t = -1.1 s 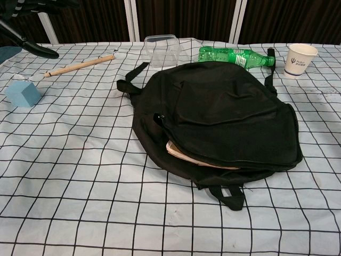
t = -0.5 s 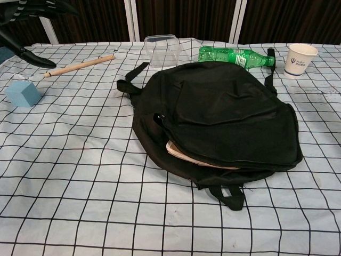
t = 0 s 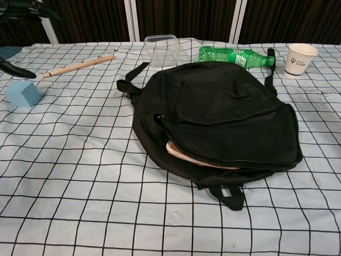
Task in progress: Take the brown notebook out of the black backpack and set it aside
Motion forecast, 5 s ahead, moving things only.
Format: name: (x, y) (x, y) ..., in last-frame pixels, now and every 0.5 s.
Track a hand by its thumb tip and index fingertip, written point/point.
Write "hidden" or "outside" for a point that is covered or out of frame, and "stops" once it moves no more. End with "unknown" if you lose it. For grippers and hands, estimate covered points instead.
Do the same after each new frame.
black backpack: (213, 124) (213, 124) (213, 124) (213, 124) (213, 124) (213, 124) (213, 123) (212, 112) (208, 110) stops
left robot hand: (36, 76)/(63, 21) (69, 137)/(110, 84) (142, 157)/(177, 114) (180, 170)/(210, 130) (201, 172)/(224, 141) (211, 147)/(217, 137) (205, 98)/(210, 85) (172, 76)/(176, 65) (161, 78)/(166, 67) (167, 76)/(172, 66) (171, 77)/(175, 66)
right robot hand: outside outside outside outside outside outside outside outside (335, 116)/(294, 67) (293, 130)/(248, 85) (265, 147)/(223, 104)

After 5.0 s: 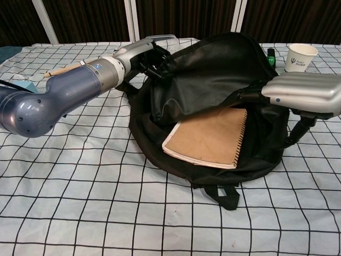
black backpack: (208, 113) (208, 113) (208, 111) (207, 111) (206, 109) (206, 109) (205, 109) (201, 109) (201, 116) (201, 122) (201, 122)
brown spiral notebook: (207, 133) (207, 133) (207, 133) (206, 133) (205, 131) (204, 123) (218, 108) (249, 74) (321, 13) (340, 0) (304, 44)
left robot hand: (171, 77)/(175, 66) (171, 78)/(175, 67) (170, 76)/(174, 64) (169, 76)/(174, 64) (167, 73)/(171, 62) (167, 73)/(171, 61) (162, 77)/(166, 66) (155, 79)/(159, 68) (159, 87)/(164, 75) (156, 114)/(180, 84) (92, 76)/(122, 35)
right robot hand: (265, 147)/(223, 104) (253, 158)/(207, 122) (250, 159)/(205, 127) (241, 156)/(200, 131) (228, 146)/(204, 132) (222, 133)/(215, 129) (234, 108)/(225, 94) (271, 63)/(262, 43) (340, 0)/(338, 0) outside (296, 41)/(288, 21)

